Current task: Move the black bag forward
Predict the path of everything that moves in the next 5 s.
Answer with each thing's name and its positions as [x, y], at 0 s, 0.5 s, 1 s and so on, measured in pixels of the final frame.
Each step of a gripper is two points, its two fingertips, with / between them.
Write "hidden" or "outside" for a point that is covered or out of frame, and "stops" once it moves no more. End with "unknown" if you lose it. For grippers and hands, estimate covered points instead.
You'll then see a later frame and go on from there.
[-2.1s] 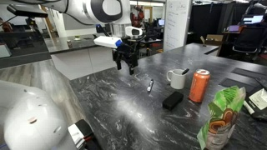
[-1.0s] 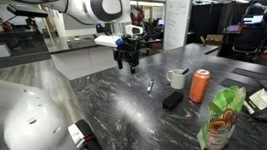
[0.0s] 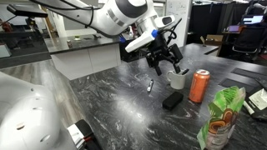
gripper: [178, 71]/[161, 74] [181, 71]/[163, 74] [217, 46]/[191, 59] [263, 35]/[225, 54] [258, 59]/[225, 72] outside/[241, 85] [264, 65]/[233, 78] [262, 66]/[232, 78] [264, 71]/[236, 83] outside/[244, 85] outside/[244, 87]

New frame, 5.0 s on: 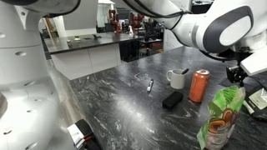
black bag with pale label: [259, 102] [259, 102] [259, 102] [259, 102] [259, 102] [259, 102] [259, 103] [258, 102] [257, 101] [253, 100] [246, 97]
gripper: outside/[244, 87] outside/[245, 89] outside/[239, 86] outside/[239, 77] outside/[248, 81] outside/[256, 90] outside/[258, 99] outside/[265, 99] outside [253, 99]/[253, 99] [246, 93]/[246, 93]

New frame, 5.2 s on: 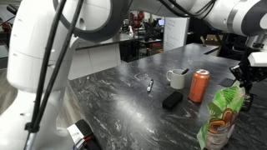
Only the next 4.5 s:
black bag with pale label: [243, 96] [233, 78] [234, 65] [218, 57] [189, 63] [176, 80] [166, 89] [164, 90] [162, 90] [160, 91]
gripper: [244, 88]/[243, 88] [235, 69]/[234, 69] [237, 53]/[237, 53] [218, 46]/[217, 46] [188, 55]/[187, 55] [177, 73]/[176, 73] [167, 81]/[167, 81] [159, 80]/[159, 80] [160, 80]/[156, 80] [167, 79]/[153, 77]

